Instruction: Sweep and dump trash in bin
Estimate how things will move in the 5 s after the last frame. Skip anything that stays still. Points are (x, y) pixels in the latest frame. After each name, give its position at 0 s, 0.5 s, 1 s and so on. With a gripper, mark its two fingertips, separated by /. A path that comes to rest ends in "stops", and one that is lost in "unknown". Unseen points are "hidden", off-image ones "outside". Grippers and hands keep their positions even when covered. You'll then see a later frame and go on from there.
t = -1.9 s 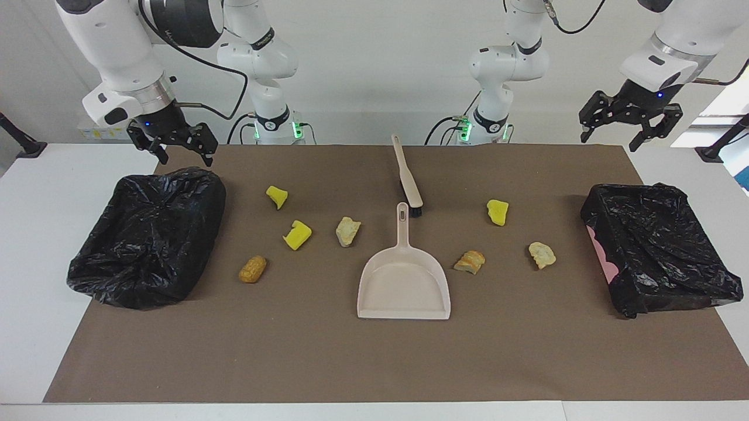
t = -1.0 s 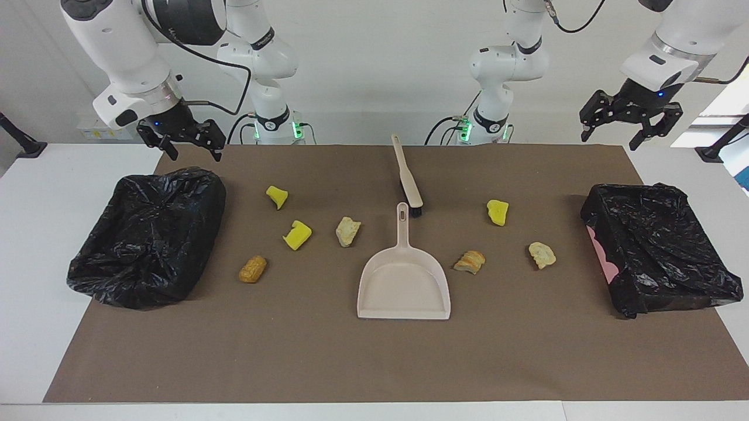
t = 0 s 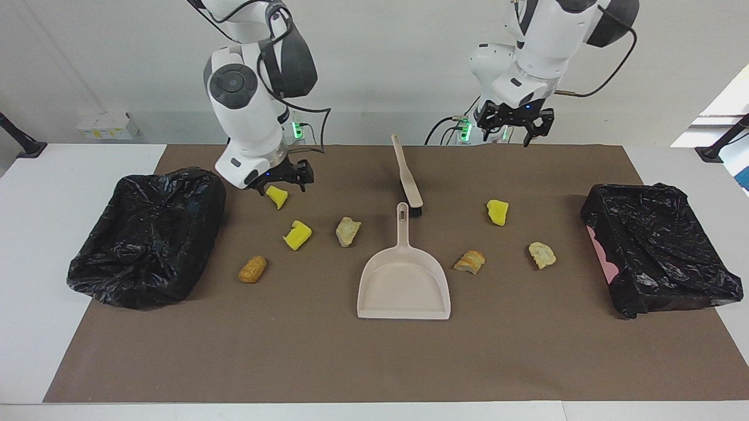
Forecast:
beige dustpan: (404, 276) (404, 276) (404, 276) (405, 276) (405, 278) (393, 285) (388, 285) (404, 261) (400, 244) (403, 238) (403, 237)
beige hand brush: (407, 178) (407, 178) (407, 178) hidden hidden hidden (453, 197) (516, 220) (550, 228) (557, 237) (530, 244)
pale bread piece: (542, 254) (542, 254) (542, 254) (542, 254) (542, 254) (542, 254) (542, 254) (542, 254) (542, 254) (537, 254) (513, 254)
robot's left gripper: (489, 139)/(527, 144) (433, 136)/(466, 140) (397, 136)/(427, 139) (384, 147)/(410, 149) (390, 151)/(405, 151) (399, 154)/(407, 153) (437, 165)/(445, 164) (500, 186)/(509, 184) (530, 192)/(539, 190) (538, 204)/(547, 202) (520, 210)/(529, 209)
robot's right gripper: (263, 192)/(300, 189) (324, 213)/(359, 213) (376, 224)/(410, 225) (388, 230)/(416, 230) (400, 230)/(411, 229) (384, 235)/(395, 235) (362, 236)/(374, 233) (356, 227)/(363, 219) (348, 229)/(351, 219) (358, 228)/(360, 219) (359, 228)/(360, 219)

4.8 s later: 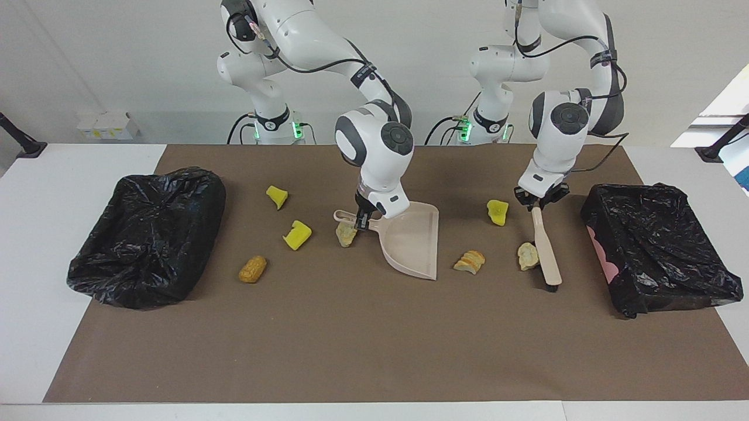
beige hand brush: (544, 244) (494, 238) (453, 222) (439, 205) (487, 195) (523, 188) (505, 197) (477, 202) (442, 203) (437, 204) (454, 207)
yellow sponge chunk: (497, 212) (497, 212) (497, 212) (497, 212) (497, 212) (497, 212) (486, 216) (462, 218) (426, 219) (419, 226) (423, 232)
golden croissant piece: (469, 262) (459, 263) (432, 260) (403, 247) (395, 241) stops
pale bread piece: (528, 255) (478, 248) (434, 236) (407, 228) (397, 221) stops
robot's left gripper: (530, 210)/(539, 209) (489, 206)/(498, 207) (446, 190)/(454, 192) (438, 172)/(447, 175) (477, 160)/(486, 161) (504, 156)/(513, 155) (496, 168)/(503, 166) (460, 175)/(468, 175) (431, 172)/(439, 173) (424, 174)/(432, 174) (443, 176)/(452, 176)

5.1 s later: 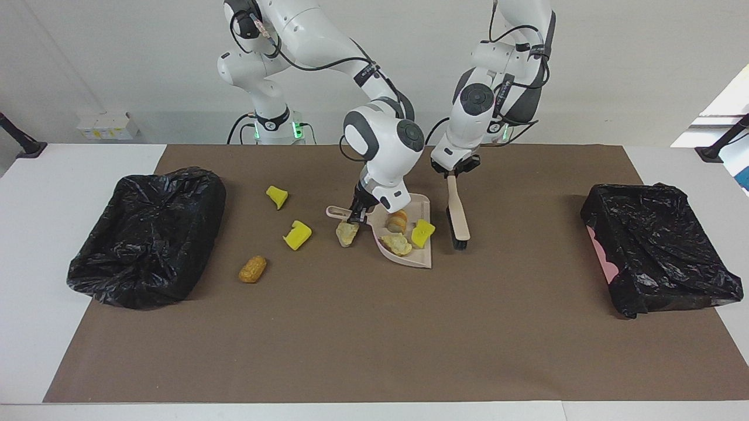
beige dustpan: (396, 229) (391, 238) (363, 239) (306, 237) (241, 230) (168, 222) (101, 200) (85, 190) (95, 185) (142, 194) (213, 210)
beige hand brush: (456, 207) (461, 206) (440, 189) (414, 169) (405, 163) stops
yellow sponge chunk: (423, 233) (418, 243) (391, 244) (333, 242) (266, 236) (195, 230) (142, 214) (141, 227) (146, 225) hidden (146, 223)
golden croissant piece: (396, 243) (389, 253) (359, 256) (303, 257) (237, 252) (165, 243) (108, 227) (121, 223) (131, 220) (126, 226) (126, 226)
pale bread piece: (397, 222) (392, 230) (368, 231) (312, 229) (249, 222) (180, 215) (123, 198) (139, 202) (163, 200) (163, 203) hidden
robot's left gripper: (445, 177)/(453, 176) (448, 176)/(457, 175) (429, 161)/(437, 160) (405, 142)/(413, 142) (395, 137)/(403, 137) (394, 139)/(403, 138) (395, 154)/(423, 153) (452, 161)/(487, 164) (519, 143)/(561, 149) (559, 125)/(605, 132) (571, 124)/(615, 133)
robot's right gripper: (350, 222)/(351, 214) (343, 229)/(345, 220) (310, 229)/(313, 220) (248, 233)/(252, 223) (180, 231)/(184, 219) (101, 214)/(106, 203) (26, 179)/(33, 167) (20, 161)/(26, 150) (6, 143)/(13, 133) (73, 172)/(80, 163) (154, 196)/(159, 187)

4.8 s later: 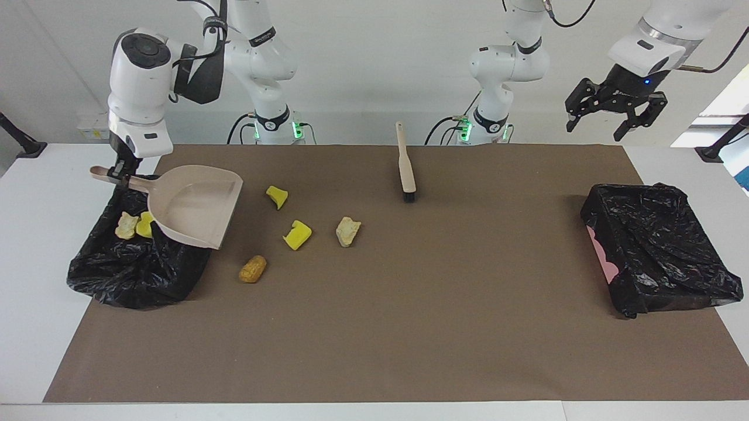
beige dustpan: (187, 203) (244, 218) (300, 239) (340, 251) (380, 255) (392, 260) (399, 263) stops
robot's left gripper: (571, 130)/(615, 138) (570, 124)/(614, 132) (573, 130)/(618, 138) (574, 133)/(618, 139) (573, 133)/(617, 139) (574, 133)/(618, 138) (574, 133)/(618, 138) (571, 132)/(615, 138) (571, 133)/(615, 139) (549, 151)/(593, 157) (472, 180)/(510, 185)
robot's right gripper: (119, 187)/(125, 178) (187, 207)/(193, 198) (251, 216)/(258, 208) (309, 212)/(320, 208) (369, 211)/(380, 210) (391, 218)/(403, 218) (385, 200)/(417, 198) (391, 156)/(421, 154) (392, 148)/(416, 147) (395, 147)/(411, 146) (399, 147)/(406, 147)

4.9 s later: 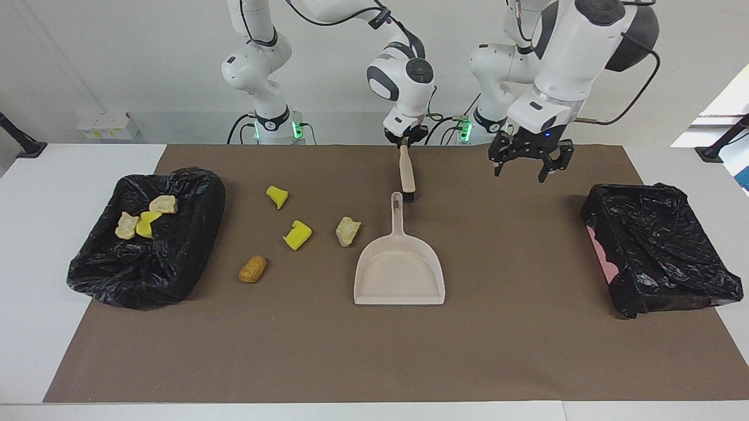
beige dustpan: (399, 263) (399, 263) (399, 263) (399, 263) (399, 263) (404, 266) (430, 261) (447, 251) (451, 243) (442, 237) (431, 232)
beige hand brush: (405, 163) (399, 163) (344, 170) (291, 201) (243, 230) (228, 247) (270, 247) (313, 238) (321, 231) (304, 217) (295, 205)
brown bread roll: (252, 269) (252, 269) (252, 269) (252, 269) (252, 269) (254, 268) (286, 258) (327, 251) (347, 249) stops
yellow sponge block: (297, 235) (297, 235) (297, 235) (297, 235) (297, 235) (297, 235) (302, 232) (313, 226) (317, 221) (314, 220) (308, 219)
robot's left gripper: (482, 178)/(521, 184) (420, 197)/(455, 200) (387, 215)/(418, 218) (386, 215)/(415, 217) (391, 217)/(408, 217) (409, 220)/(420, 221) (453, 208)/(464, 212) (489, 208)/(497, 216) (495, 211)/(500, 220) (485, 213)/(489, 222) (473, 211)/(477, 220)
robot's right gripper: (400, 147)/(407, 147) (384, 143)/(391, 144) (348, 143)/(356, 145) (297, 170)/(306, 171) (232, 203)/(241, 204) (231, 223)/(240, 223) (271, 218)/(280, 217) (318, 208)/(326, 208) (319, 202)/(327, 202) (299, 180)/(308, 181) (297, 177)/(305, 178)

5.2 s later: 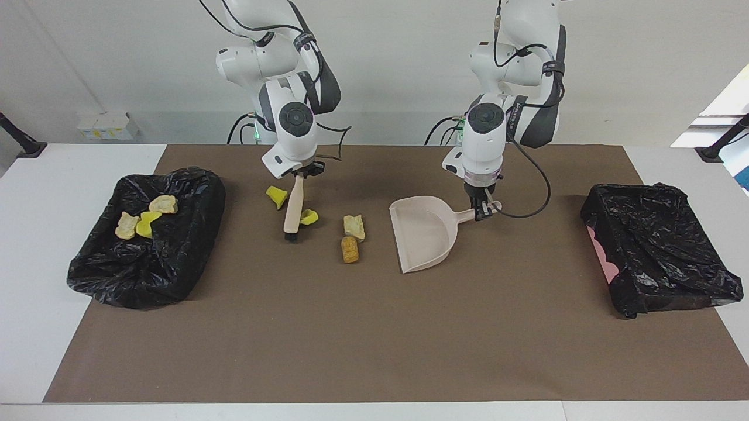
beige hand brush: (294, 203) (350, 219) (388, 213) (400, 204) (388, 200) (318, 190) (270, 167) (271, 169) (297, 185) (335, 204) (369, 208)
brown bread roll: (350, 249) (364, 251) (402, 249) (416, 248) (417, 249) (419, 250) (411, 241) stops
yellow sponge block: (305, 218) (356, 228) (399, 221) (416, 215) (408, 216) (406, 217) (400, 209) stops
pale bread piece: (353, 227) (375, 230) (413, 226) (430, 227) (431, 227) (433, 229) (426, 220) stops
yellow sponge wedge: (276, 196) (276, 196) (276, 196) (276, 196) (276, 196) (276, 196) (276, 196) (277, 196) (307, 211) (350, 229) (388, 232)
robot's right gripper: (303, 184)/(311, 185) (347, 196)/(355, 196) (390, 187)/(398, 186) (389, 177)/(397, 175) (346, 158)/(354, 157) (306, 151)/(314, 153) (285, 134)/(292, 138) (284, 141)/(291, 144) (301, 157)/(309, 159) (339, 179)/(347, 180) (372, 179)/(379, 177)

